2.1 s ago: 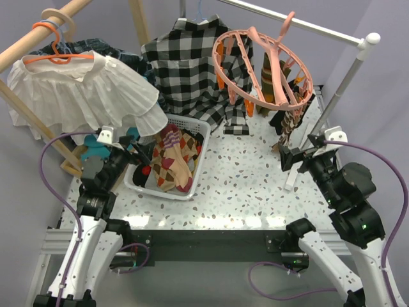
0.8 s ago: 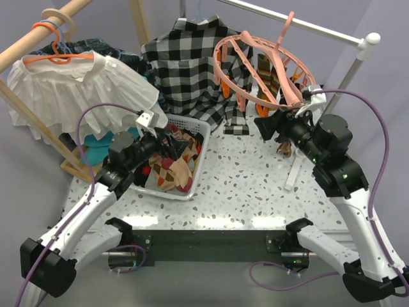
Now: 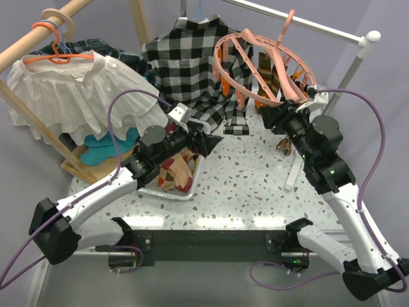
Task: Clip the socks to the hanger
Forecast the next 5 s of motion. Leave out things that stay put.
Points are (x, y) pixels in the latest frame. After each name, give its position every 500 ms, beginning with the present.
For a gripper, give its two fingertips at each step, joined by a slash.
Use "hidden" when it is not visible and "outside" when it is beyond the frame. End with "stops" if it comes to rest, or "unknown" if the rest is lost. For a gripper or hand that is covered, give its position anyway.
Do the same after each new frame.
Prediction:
robot's left gripper: (203, 125)/(221, 136) (225, 120)/(241, 135) (247, 111)/(260, 128) (258, 106)/(269, 121) (263, 108)/(269, 118) (268, 114)/(270, 117) (269, 116)/(272, 119) (271, 115)/(275, 119) (272, 114)/(275, 118) (267, 117)/(276, 126) (216, 133)/(236, 144)
robot's right gripper: (262, 107)/(270, 108) (269, 107)/(275, 108) (270, 111)/(277, 112) (270, 115)/(279, 115) (268, 112)/(279, 112) (266, 112)/(278, 110) (264, 113)/(278, 111) (266, 111)/(280, 110) (264, 109)/(276, 108) (269, 106)/(274, 106) (269, 109)/(274, 109)

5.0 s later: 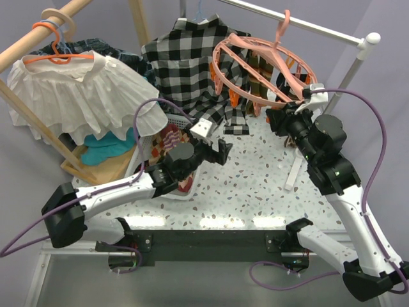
tan sock with maroon striped cuff: (176, 159) (176, 159) (176, 159) (176, 159) (179, 153) (182, 146) (221, 149) (245, 158) (252, 151) stops
robot's left gripper: (211, 133)/(231, 143) (157, 138)/(177, 136) (158, 130)/(170, 127) (166, 135)/(167, 135) (167, 130)/(168, 130) (183, 115)/(185, 116) (239, 135)/(240, 137) (260, 137)/(261, 138) (265, 132)/(266, 133) stops

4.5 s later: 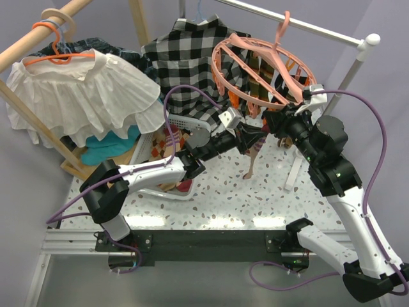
tan sock with maroon striped cuff: (255, 149) (254, 149) (254, 149) (256, 147) (256, 147) (256, 147) (257, 147) (263, 146) (250, 147) (255, 141) (254, 145)
robot's left gripper: (265, 130)/(266, 131) (265, 129)/(266, 130) (265, 127)/(266, 128) (268, 124)/(269, 126) (268, 125)/(269, 126) (268, 124)/(269, 125) (267, 121)/(271, 126) (256, 117)/(264, 129) (248, 109)/(256, 124) (248, 104)/(255, 117) (248, 106)/(251, 111)
robot's right gripper: (266, 112)/(270, 111) (267, 112)/(271, 111) (265, 112)/(269, 112) (265, 111)/(269, 111) (266, 111)/(271, 111) (265, 111)/(270, 110) (258, 114)/(274, 113) (263, 114)/(279, 113) (270, 113)/(288, 113) (277, 112)/(297, 113) (268, 119)/(286, 115)

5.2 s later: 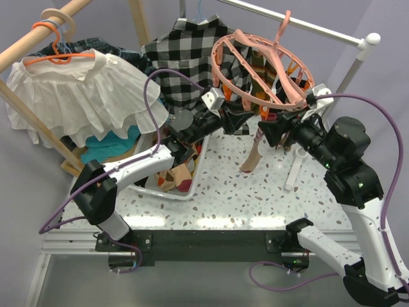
tan sock with maroon striped cuff: (255, 148) (275, 146) (267, 148) (278, 144) (272, 146) (272, 145) (271, 145) (276, 146) (274, 143) (281, 143) (275, 145)
robot's left gripper: (250, 107)/(253, 112) (258, 114)/(262, 118) (263, 115)/(268, 119) (265, 116)/(270, 121) (263, 122)/(272, 132) (258, 117)/(266, 128) (266, 116)/(271, 122) (266, 114)/(269, 117) (270, 115)/(273, 118) stops
robot's right gripper: (259, 122)/(276, 115) (257, 116)/(267, 113) (264, 112)/(272, 111) (267, 110)/(274, 110) (270, 109)/(272, 109) (269, 110)/(272, 110) (268, 110)/(271, 110) (265, 110)/(278, 110) (262, 110)/(278, 110) (263, 109)/(279, 108) (272, 107)/(274, 107)

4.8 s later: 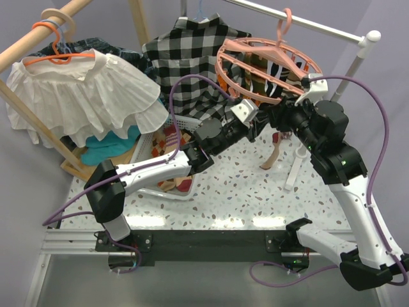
tan sock with maroon striped cuff: (176, 161) (176, 161) (176, 161) (176, 161) (176, 160) (176, 160) (177, 159) (180, 166) (181, 168) (181, 168) (185, 154)
robot's left gripper: (270, 113)/(272, 116) (258, 115)/(268, 124) (195, 119)/(213, 124) (164, 134)/(172, 134) (164, 138)/(173, 136) (171, 135)/(171, 135) (171, 130)/(171, 130) (175, 155)/(182, 155) (177, 149)/(187, 149) (182, 152)/(182, 152) (183, 131)/(183, 131)

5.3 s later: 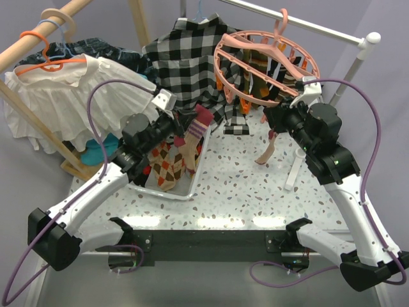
tan sock with maroon striped cuff: (270, 142) (275, 144) (272, 144) (272, 145) (271, 144) (272, 146) (276, 143) (275, 141) (279, 147) (275, 142) (274, 146)
tan sock with maroon striped cuff: (193, 136) (229, 129) (245, 140) (251, 142) (251, 137) (251, 141) (253, 140) (260, 136) (268, 143) (266, 141) (259, 144)
robot's left gripper: (196, 112)/(196, 112) (229, 111)/(229, 111) (250, 134)/(250, 134) (254, 130)/(254, 130) (255, 119)/(255, 119) (256, 116)/(256, 116) (255, 114)/(258, 118) (243, 113)/(252, 127) (247, 107)/(255, 122) (254, 107)/(258, 116) (255, 108)/(257, 112)
robot's right gripper: (266, 109)/(269, 109) (267, 109)/(269, 109) (267, 109)/(269, 108) (266, 109)/(268, 109) (265, 109)/(267, 109) (262, 110)/(267, 109) (257, 111)/(277, 108) (268, 108)/(291, 109) (271, 107)/(294, 108) (270, 108)/(293, 108) (263, 115)/(286, 111)

